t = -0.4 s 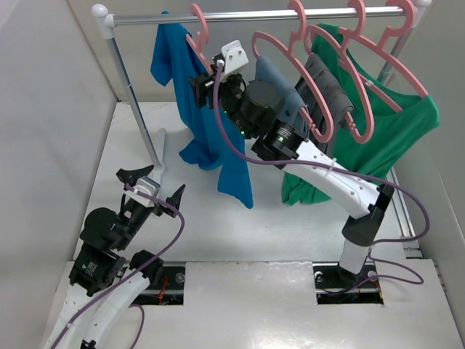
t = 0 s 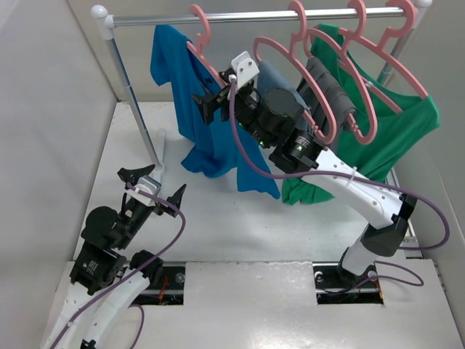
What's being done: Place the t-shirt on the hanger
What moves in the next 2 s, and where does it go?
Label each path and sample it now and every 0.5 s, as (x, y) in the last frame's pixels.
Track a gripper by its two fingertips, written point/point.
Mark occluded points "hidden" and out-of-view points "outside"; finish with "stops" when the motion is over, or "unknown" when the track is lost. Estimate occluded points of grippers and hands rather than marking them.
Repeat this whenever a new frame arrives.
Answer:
robot's left gripper: (156, 164)/(186, 183) (157, 167)/(186, 184) (153, 183)/(180, 196) (156, 188)/(181, 202) (156, 188)/(181, 202)
robot's right gripper: (191, 94)/(218, 73) (218, 125)/(241, 91) (252, 224)/(266, 198) (286, 230)/(309, 223) (293, 229)/(318, 227)

